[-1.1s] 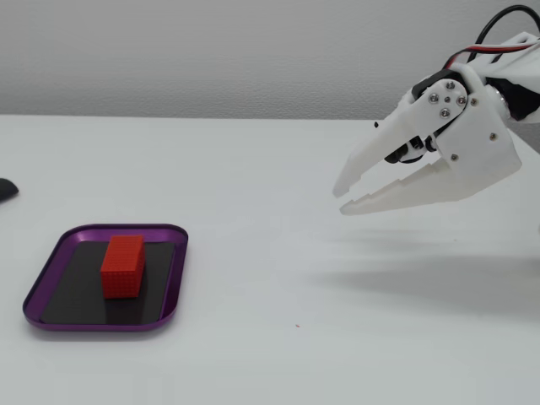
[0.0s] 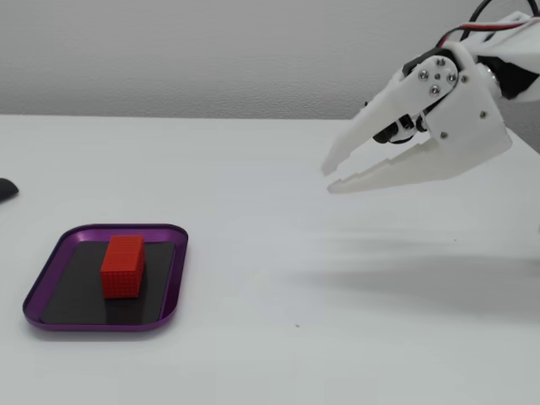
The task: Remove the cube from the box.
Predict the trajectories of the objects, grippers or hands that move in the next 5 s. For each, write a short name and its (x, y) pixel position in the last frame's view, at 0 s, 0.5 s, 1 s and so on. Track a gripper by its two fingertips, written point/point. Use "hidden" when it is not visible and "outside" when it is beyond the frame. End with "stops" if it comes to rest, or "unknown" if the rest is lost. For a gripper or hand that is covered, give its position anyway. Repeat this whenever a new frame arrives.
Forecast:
red block: (123, 267) (123, 267) (123, 267) (123, 267) (123, 267) (123, 267) (130, 262) (130, 216) (142, 158) (230, 184) (301, 279)
white robot gripper: (324, 174)/(329, 189) (211, 190)/(248, 213) (98, 206)/(168, 237) (63, 230)/(145, 266) (62, 242)/(143, 278) (81, 274)/(147, 298) (97, 278)/(143, 295) (98, 232)/(138, 250) (108, 173)/(149, 194) (200, 201)/(240, 219) (275, 301)/(315, 313)

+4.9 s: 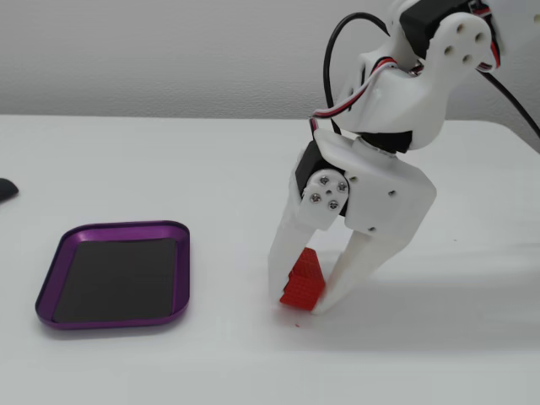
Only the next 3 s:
red block: (302, 278) (296, 283) (287, 285) stops
white robot gripper: (276, 301)/(316, 312) (267, 300)/(313, 314) (247, 263)/(309, 288) (235, 124)/(290, 172) (280, 86)/(317, 150) (308, 146)/(328, 189) (324, 173)/(330, 191)

